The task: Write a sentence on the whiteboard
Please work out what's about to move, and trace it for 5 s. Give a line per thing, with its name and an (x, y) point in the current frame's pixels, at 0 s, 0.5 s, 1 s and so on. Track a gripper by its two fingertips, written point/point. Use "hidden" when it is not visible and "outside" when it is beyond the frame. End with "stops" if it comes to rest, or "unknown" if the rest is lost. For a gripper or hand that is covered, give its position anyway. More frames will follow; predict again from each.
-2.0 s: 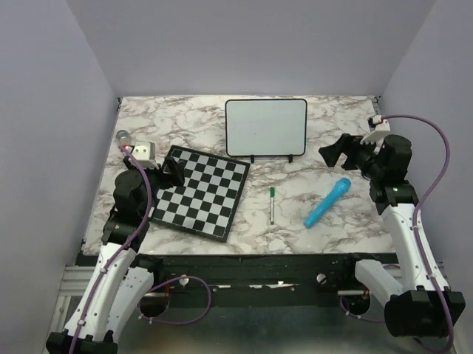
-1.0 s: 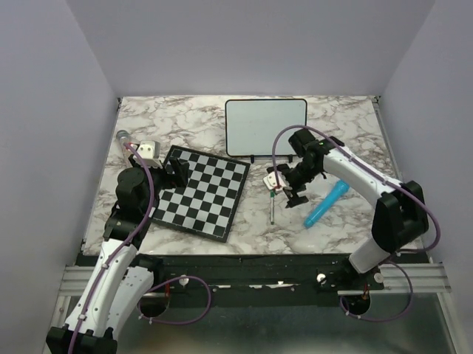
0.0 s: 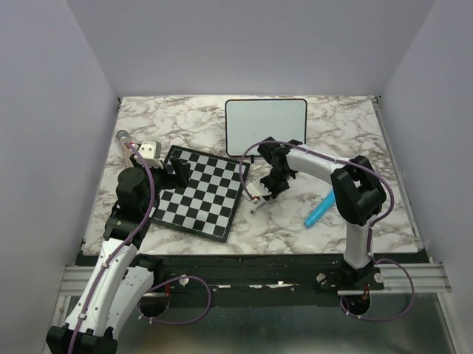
white marker pen: (265, 202) (268, 205) (269, 205) (265, 204) (263, 204) (262, 203) (261, 203) (259, 205) (259, 209) stops
robot's left gripper: (165, 160)/(189, 163) (189, 162)/(208, 166) (218, 186)/(230, 184) (238, 194)/(249, 192) (251, 197)/(258, 198) (258, 202)/(262, 202) (259, 203)/(261, 203) (254, 206)/(254, 206) (252, 213)/(252, 213) (255, 214)/(255, 214) (251, 208)/(255, 217)
robot's right gripper: (274, 197)/(272, 195) (282, 205)/(281, 203) (281, 204)/(280, 202) (276, 202)/(276, 200) (275, 202)/(275, 199) (274, 201)/(274, 199) (274, 202)/(274, 200) (278, 206)/(276, 184) (277, 217)/(271, 196) (270, 212)/(270, 212) (267, 214)/(267, 214)

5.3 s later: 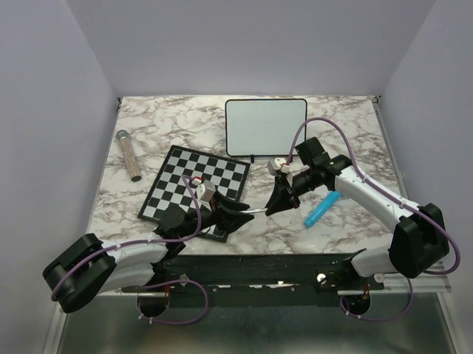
white marker pen: (256, 211) (255, 209) (255, 209) (255, 209) (255, 210) (255, 211) (252, 209) (251, 212) (248, 209) (234, 200) (222, 196)
robot's left gripper: (251, 207)/(254, 215) (254, 206)/(256, 212) (254, 207)/(255, 210) (257, 208)/(257, 208) (258, 209)/(258, 209) (258, 210)/(258, 210) (248, 209)/(249, 210) (250, 211)/(250, 211) (244, 210)/(244, 210) (230, 196)/(230, 196) (220, 197)/(220, 197)
robot's right gripper: (265, 211)/(265, 211) (263, 209)/(263, 209) (263, 209)/(263, 209) (263, 210)/(263, 210) (264, 211)/(264, 211) (266, 217)/(262, 207) (269, 220)/(263, 207) (266, 216)/(264, 210) (272, 209)/(272, 209) (291, 198)/(292, 198) (299, 199)/(302, 193)

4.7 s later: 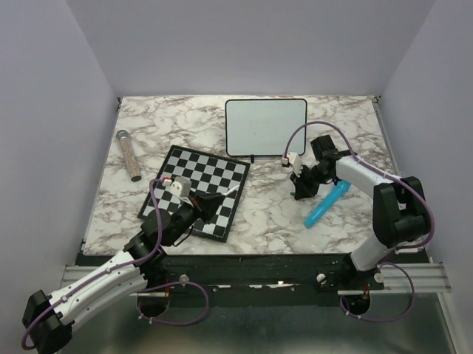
white marker pen: (225, 195) (220, 197) (217, 198) (218, 197) (221, 195) (222, 192) (220, 189) (219, 187) (212, 185) (214, 190) (222, 193)
black-framed whiteboard: (266, 128) (266, 128) (266, 128) (266, 128) (266, 128) (266, 129) (266, 131) (267, 133) (268, 153) (280, 171) (284, 181)
robot's left gripper: (224, 195)/(224, 195) (218, 197)/(218, 197) (217, 198)/(217, 198) (218, 197)/(219, 197) (221, 194)/(221, 194) (222, 192)/(222, 192) (222, 192)/(222, 192) (219, 188)/(219, 188) (209, 188)/(209, 188) (210, 192)/(210, 192) (220, 193)/(220, 193)
robot's right gripper: (296, 197)/(297, 195) (304, 192)/(311, 181) (314, 123)/(326, 113) (303, 119)/(311, 118) (291, 118)/(295, 119) (291, 117)/(291, 117) (294, 106)/(294, 106) (297, 114)/(297, 114) (299, 144)/(299, 144) (309, 162)/(309, 162) (312, 173)/(312, 173)

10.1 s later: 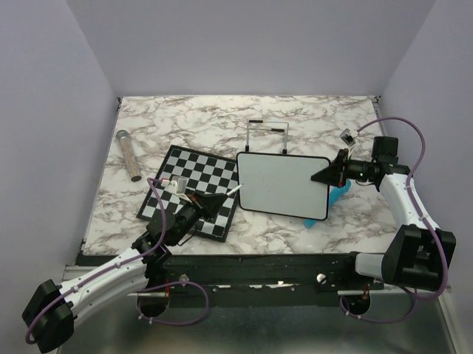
white marker pen: (228, 194) (230, 191) (225, 185) (225, 188) (226, 190) (229, 191) (230, 192) (231, 192) (231, 191) (231, 190) (229, 187)

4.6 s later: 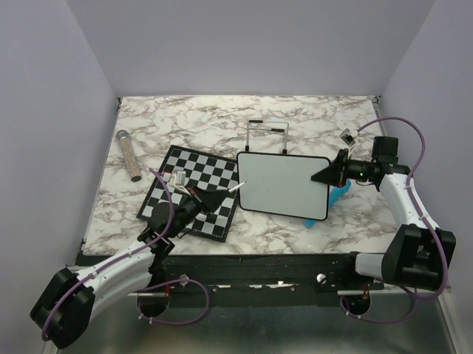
white marker pen: (231, 190) (228, 186) (226, 185) (225, 187) (226, 187) (226, 187) (227, 187) (227, 187) (228, 185) (228, 184) (233, 176)
robot's left gripper: (228, 190)/(228, 190) (225, 184)/(225, 184) (223, 185)/(223, 185) (223, 187)/(223, 187) (223, 187)/(223, 187) (224, 187)/(224, 187) (224, 187)/(225, 187) (225, 187)/(225, 187) (225, 186)/(225, 186) (227, 183)/(227, 183) (232, 175)/(232, 175)

